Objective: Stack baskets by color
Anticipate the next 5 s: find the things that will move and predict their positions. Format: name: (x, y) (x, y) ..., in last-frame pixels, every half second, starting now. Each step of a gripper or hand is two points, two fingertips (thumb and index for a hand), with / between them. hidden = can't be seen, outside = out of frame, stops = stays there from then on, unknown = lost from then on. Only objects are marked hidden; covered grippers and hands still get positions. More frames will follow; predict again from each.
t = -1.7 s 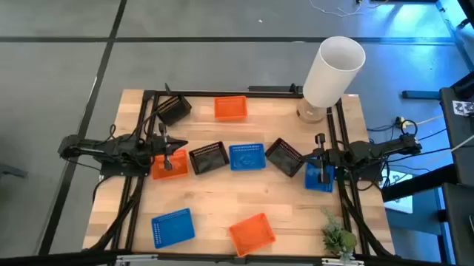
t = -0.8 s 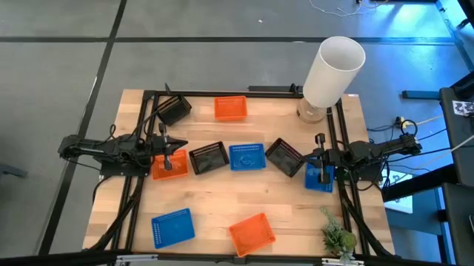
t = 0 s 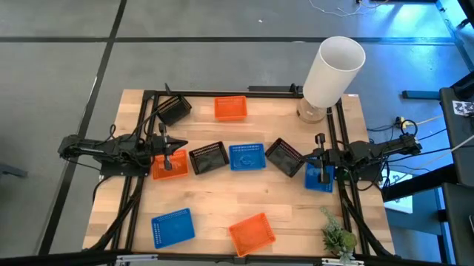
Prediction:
robot's left gripper: (188, 142)/(188, 142) (188, 142)/(188, 142) (187, 141)/(187, 141) (184, 125)/(184, 125) (179, 130)/(179, 130) (182, 143)/(182, 143) (184, 143)/(185, 145) (194, 142)/(195, 146) (193, 129)/(195, 133) (181, 113)/(185, 115) (183, 112)/(186, 114)
robot's right gripper: (299, 158)/(299, 158) (299, 158)/(299, 158) (299, 158)/(299, 158) (301, 157)/(301, 156) (304, 158)/(303, 157) (304, 158)/(304, 157) (304, 158)/(304, 157) (307, 153)/(307, 152) (306, 149)/(306, 149) stops

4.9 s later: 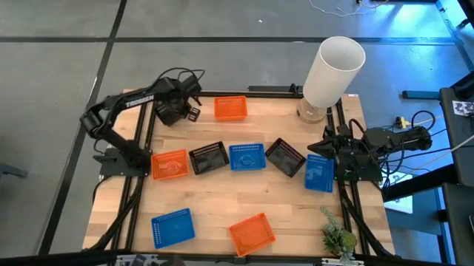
black plastic basket: (173, 110) (173, 110) (173, 110) (173, 111) (176, 118) (190, 136) (198, 148) (197, 153) (198, 155) (200, 153) (201, 153)
robot's left gripper: (181, 112)/(185, 114) (184, 111)/(188, 114) (183, 110)/(187, 112) (185, 113)/(189, 116) (187, 118)/(187, 118) (198, 136)/(198, 136) (216, 155)/(216, 155) (211, 161)/(211, 161) (210, 158)/(210, 160) (213, 154)/(214, 157) (210, 141)/(211, 144)

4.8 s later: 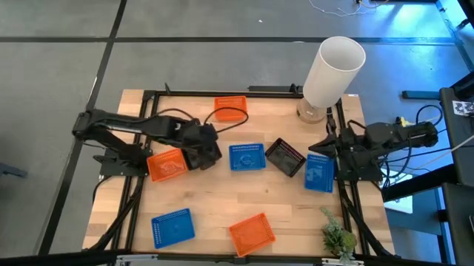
black plastic basket: (285, 157) (285, 157) (285, 157) (285, 157) (285, 157) (285, 157) (287, 155) (278, 144) (255, 128) (245, 123) (245, 122)
robot's left gripper: (213, 144)/(214, 147) (203, 139)/(205, 142) (201, 138)/(202, 141) (200, 138)/(202, 141) (200, 138)/(202, 141) (200, 138)/(202, 141) (198, 138)/(200, 141) (191, 149)/(193, 151) (195, 165)/(197, 167) (195, 150)/(197, 152) (207, 140)/(209, 142)
robot's right gripper: (308, 149)/(308, 148) (297, 153)/(297, 152) (284, 157)/(284, 156) (276, 162)/(278, 158) (276, 166)/(280, 163) (276, 168)/(279, 164) (276, 166)/(277, 164) (278, 156)/(278, 156) (246, 140)/(246, 140) (245, 137)/(245, 137) (244, 137)/(244, 137)

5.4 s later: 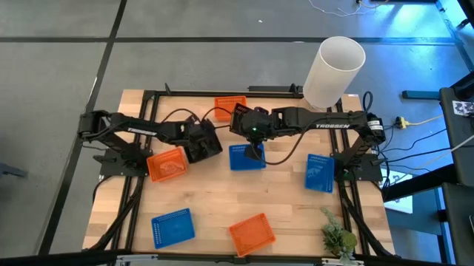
black plastic basket: (202, 147) (202, 147) (202, 147) (202, 147) (210, 146) (221, 144) stops
black plastic basket: (202, 148) (202, 148) (202, 148) (202, 148) (210, 146) (221, 145) stops
black plastic basket: (244, 121) (233, 123) (205, 133) (205, 140) (212, 143) (221, 143) stops
robot's left gripper: (212, 132)/(213, 134) (193, 127)/(195, 129) (180, 124)/(182, 126) (180, 124)/(182, 127) (180, 124)/(182, 127) (180, 124)/(182, 127) (173, 134)/(175, 136) (170, 155)/(172, 157) (175, 166)/(177, 168) (182, 172)/(184, 174) (182, 174)/(184, 176)
robot's right gripper: (244, 137)/(244, 137) (233, 137)/(233, 137) (209, 146)/(209, 146) (208, 151)/(208, 151) (220, 152)/(220, 152) (223, 154)/(222, 151) (220, 147)/(218, 141) (225, 163)/(221, 158) (234, 166)/(229, 161) (239, 166)/(234, 162) (241, 167)/(235, 162)

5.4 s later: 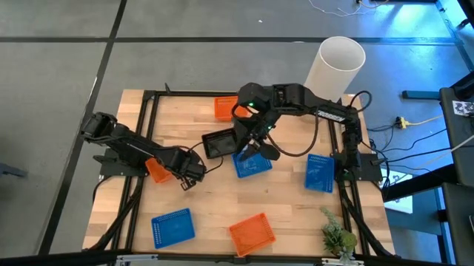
orange plastic basket: (165, 165) (191, 136) (218, 108) (226, 101) (222, 104) stops
orange plastic basket: (230, 108) (230, 108) (230, 108) (229, 108) (224, 107) (220, 107) stops
hand on the left: outside outside outside (212, 263)/(210, 261) (210, 261)/(207, 258) (208, 259)/(204, 255) (207, 258)/(202, 254) (205, 262)/(200, 256) outside outside outside
robot's left gripper: (183, 170)/(183, 170) (196, 148)/(196, 148) (228, 109)/(228, 109) (242, 107)/(242, 107) (233, 111)/(233, 111) (227, 110)/(227, 110) (226, 105)/(226, 107) (222, 108)/(222, 110) (215, 116)/(215, 118) (202, 133)/(202, 136) (201, 137)/(201, 140)
robot's right gripper: (240, 160)/(236, 155) (257, 113)/(259, 106) (272, 96)/(276, 90) (273, 95)/(277, 88) (273, 95)/(277, 88) (273, 95)/(277, 89) (273, 95)/(277, 89) (271, 102)/(274, 95) (268, 146)/(266, 139) (272, 190)/(270, 183) (267, 210)/(264, 204)

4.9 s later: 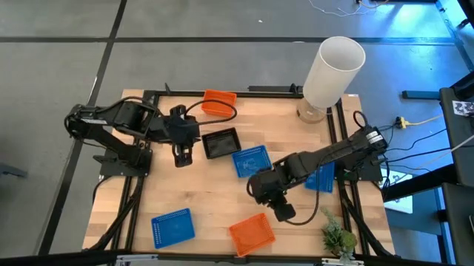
orange plastic basket: (252, 234) (252, 234) (252, 234) (253, 233) (252, 232) (242, 199) (229, 143) (219, 97) (222, 96) (223, 106) (224, 109)
robot's left gripper: (201, 137)/(201, 140) (201, 137)/(201, 140) (201, 137)/(201, 140) (201, 136)/(201, 138) (201, 136)/(201, 138) (196, 132)/(197, 135) (182, 116)/(183, 118) (177, 100)/(178, 102) (173, 94)/(175, 95) (172, 93)/(174, 94) (173, 97)/(175, 98)
robot's right gripper: (268, 208)/(265, 201) (258, 216)/(254, 210) (257, 217)/(254, 212) (260, 218)/(257, 212) (258, 215)/(258, 215) (251, 199)/(251, 199) (238, 132)/(238, 132) (234, 91)/(234, 91) (233, 87)/(233, 87) (236, 99)/(236, 98) (236, 101)/(237, 96)

